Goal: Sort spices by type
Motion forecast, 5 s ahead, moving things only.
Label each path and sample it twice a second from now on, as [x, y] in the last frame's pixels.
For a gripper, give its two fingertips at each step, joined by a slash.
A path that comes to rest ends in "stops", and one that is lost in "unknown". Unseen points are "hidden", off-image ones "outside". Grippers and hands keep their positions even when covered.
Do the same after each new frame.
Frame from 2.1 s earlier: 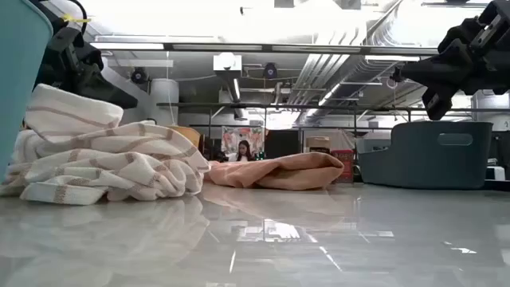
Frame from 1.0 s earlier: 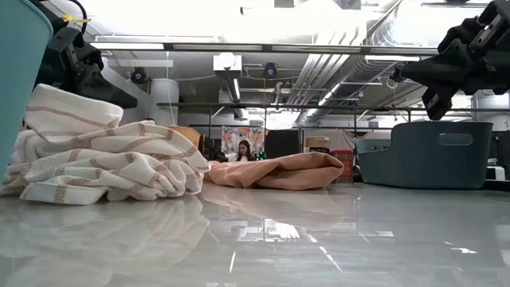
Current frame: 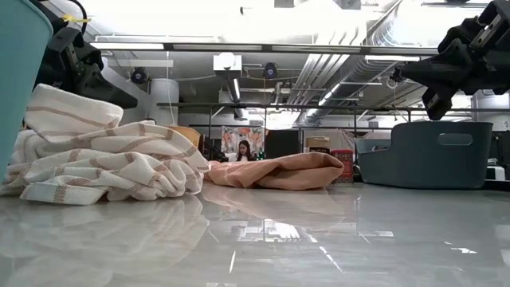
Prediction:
gold-lidded spice jar: [317, 159] [317, 159] [317, 159] [317, 159] [317, 159] [317, 159] [318, 159] [319, 159] [320, 159] [316, 151] [311, 141]
robot's right gripper: [402, 74]/[402, 74] [402, 74]/[402, 74] [402, 74]/[402, 74] [401, 26]/[401, 26] [328, 60]/[328, 60] [300, 99]/[313, 105] [307, 131]/[333, 132] [305, 138]/[331, 140] [307, 145]/[334, 146] [305, 148]/[332, 149] [310, 149]/[330, 150]

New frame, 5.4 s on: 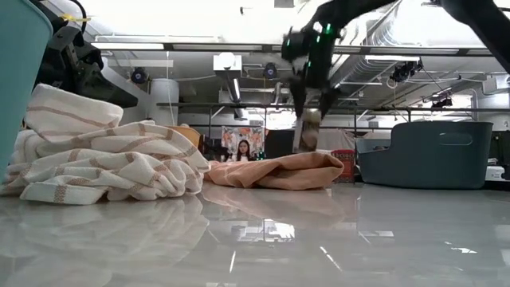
gold-lidded spice jar: [307, 132] [347, 129] [379, 140] [378, 156] [379, 155] [375, 155] [374, 156] stops
robot's right gripper: [299, 120]/[318, 123] [351, 74]/[370, 75] [368, 127]/[390, 128] [365, 142]/[388, 143] [365, 142]/[389, 143] [359, 141]/[382, 143] [359, 141]/[385, 143] [348, 108]/[373, 110] [347, 73]/[366, 82] outside/[502, 31] outside

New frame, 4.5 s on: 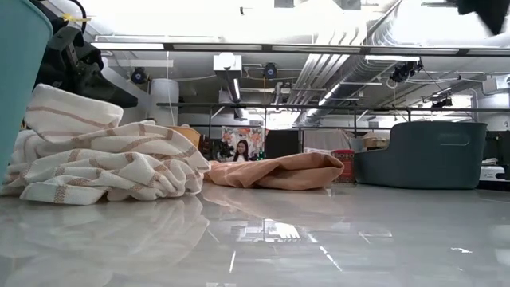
gold-lidded spice jar: [376, 159] [376, 159] [376, 159] [376, 159] [376, 159] [376, 159] [376, 159] [372, 158] [365, 157] [359, 156] [357, 158]
gold-lidded spice jar: hidden hidden hidden hidden hidden [370, 62] [386, 89] [393, 119] [388, 139] [383, 155] [378, 158]
gray plastic bin: [420, 155] [420, 155] [420, 155] [420, 155] [420, 155] [420, 155] [420, 155] [417, 155] [411, 155] [406, 155] [404, 155]
robot's right gripper: outside/[502, 31] outside outside outside outside [389, 33]/[402, 43] [371, 85]/[392, 82] [380, 121]/[398, 116] [379, 133]/[398, 128] [379, 145]/[400, 142] [368, 141]/[388, 141]

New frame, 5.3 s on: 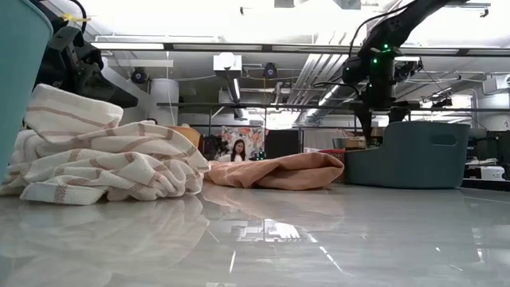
gray plastic bin: [403, 155] [403, 155] [403, 155] [403, 155] [403, 155] [402, 155] [398, 154] [395, 154] stops
robot's left gripper: [137, 98]/[137, 98] [137, 98]/[137, 98] [137, 98]/[137, 98] [137, 98]/[137, 98] [136, 99]/[136, 99] [136, 98]/[136, 98] [136, 98]/[136, 98] [137, 98]/[137, 98] [137, 98]/[137, 98] [137, 98]/[137, 98] [144, 60]/[144, 59]
robot's right gripper: [368, 141]/[389, 140] [362, 140]/[390, 140] [359, 116]/[384, 120] [405, 104]/[406, 104] [445, 126]/[445, 126] [449, 130]/[449, 130] [449, 131]/[449, 131] [445, 108]/[445, 108] [373, 66]/[373, 66] [307, 56]/[307, 56] [288, 44]/[288, 44]

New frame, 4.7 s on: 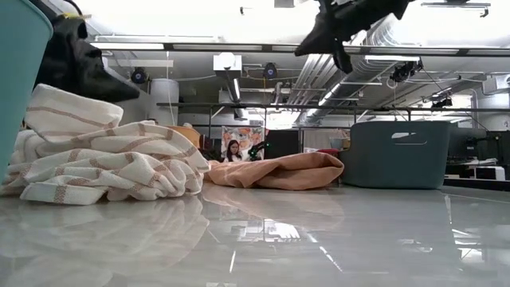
robot's left gripper: [138, 91]/[138, 91] [144, 13]/[142, 6] outside outside outside outside outside outside outside outside outside
robot's right gripper: [294, 55]/[294, 55] [288, 43]/[288, 43] [302, 50]/[302, 50] [316, 59]/[316, 59] [313, 59]/[313, 59] stops

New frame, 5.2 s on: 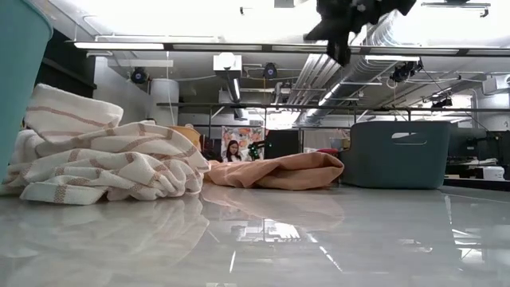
gold-lidded spice jar: hidden hidden [261, 120] [273, 149] [278, 150] [278, 150] [278, 150] [277, 150] [283, 122] [326, 100] [375, 128]
robot's left gripper: outside [153, 18]/[145, 0] [253, 104]/[252, 97] [272, 104]/[273, 91] [210, 58]/[209, 35] [157, 27]/outside [156, 24]/outside [156, 21]/outside [160, 15]/outside [165, 39]/outside [165, 40]/outside
robot's right gripper: [305, 41]/[305, 41] outside outside outside outside outside/[267, 26] [278, 91]/[266, 104] [278, 119]/[268, 126] [268, 114]/[267, 119] [333, 75]/[342, 76] [357, 130]/[376, 130]

